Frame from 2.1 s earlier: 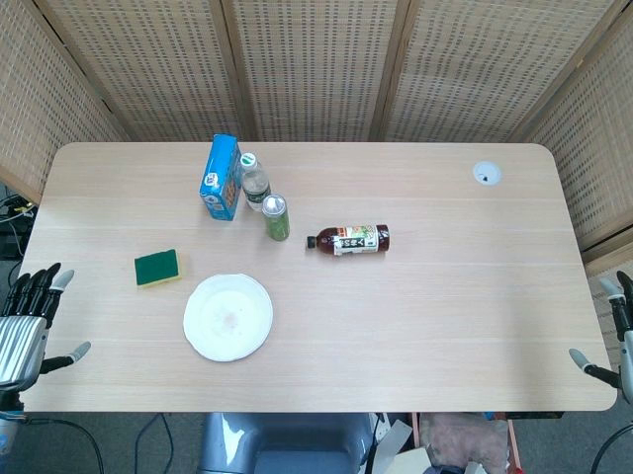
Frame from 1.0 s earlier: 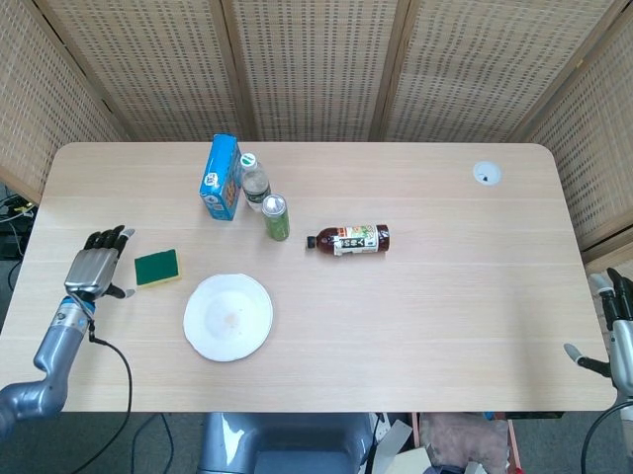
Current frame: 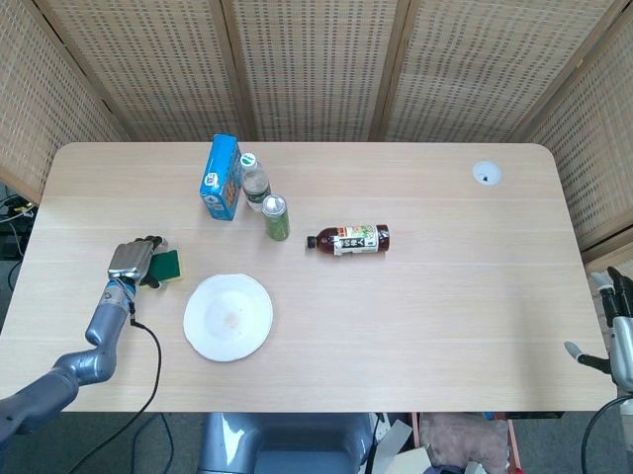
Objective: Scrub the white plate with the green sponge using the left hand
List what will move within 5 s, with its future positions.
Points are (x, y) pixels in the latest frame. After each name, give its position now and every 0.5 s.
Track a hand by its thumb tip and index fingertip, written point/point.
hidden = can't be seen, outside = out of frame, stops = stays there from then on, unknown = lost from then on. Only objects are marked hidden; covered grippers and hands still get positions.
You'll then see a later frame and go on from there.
green and yellow sponge: (159, 269) (161, 263) (199, 284) (217, 318) (224, 316) (241, 299) (248, 290) (230, 309) (223, 300) (221, 308) (212, 305)
white plate: (228, 317) (228, 317) (228, 317) (229, 317) (235, 313) (251, 297) (251, 297) (234, 311) (233, 311) (230, 319) (214, 325)
left hand: (163, 285)/(165, 243) (164, 277)/(167, 241) (196, 302)/(211, 265) (207, 333)/(232, 300) (217, 331)/(241, 298) (235, 314)/(256, 281) (243, 305)/(263, 272) (224, 324)/(247, 291) (217, 315)/(238, 282) (215, 323)/(237, 289) (205, 320)/(228, 287)

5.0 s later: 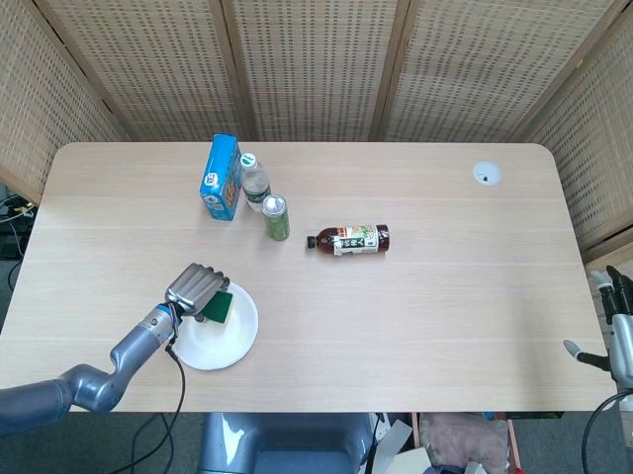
green and yellow sponge: (212, 305) (204, 324) (206, 309) (211, 299) (209, 303) (214, 305) (219, 305) (218, 300) (222, 302) (214, 294) (225, 306)
white plate: (214, 325) (214, 325) (216, 314) (219, 308) (216, 314) (220, 317) (227, 318) (227, 316) (230, 319) (219, 307) (215, 304)
left hand: (205, 320)/(228, 287) (196, 339)/(221, 305) (199, 323)/(222, 291) (205, 313)/(226, 281) (203, 317)/(224, 284) (208, 320)/(229, 287) (212, 320)/(235, 287) (211, 314)/(234, 282) (215, 316)/(238, 284) (208, 309)/(229, 277) (218, 320)/(240, 288)

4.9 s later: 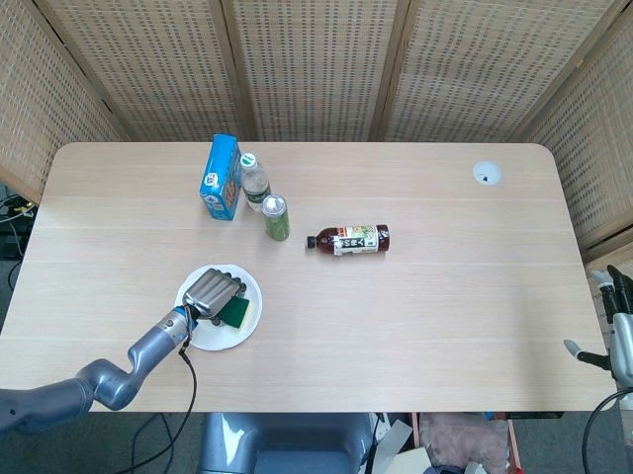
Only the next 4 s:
green and yellow sponge: (228, 310) (219, 300) (222, 304) (219, 301) (219, 297) (214, 286) (178, 266) (152, 268) (152, 269)
left hand: (222, 324)/(244, 292) (212, 314)/(234, 282) (215, 317)/(237, 286) (213, 315)/(235, 282) (213, 312)/(234, 279) (210, 302)/(229, 267) (179, 282)/(190, 247) (154, 280)/(161, 247) (155, 276)/(156, 215)

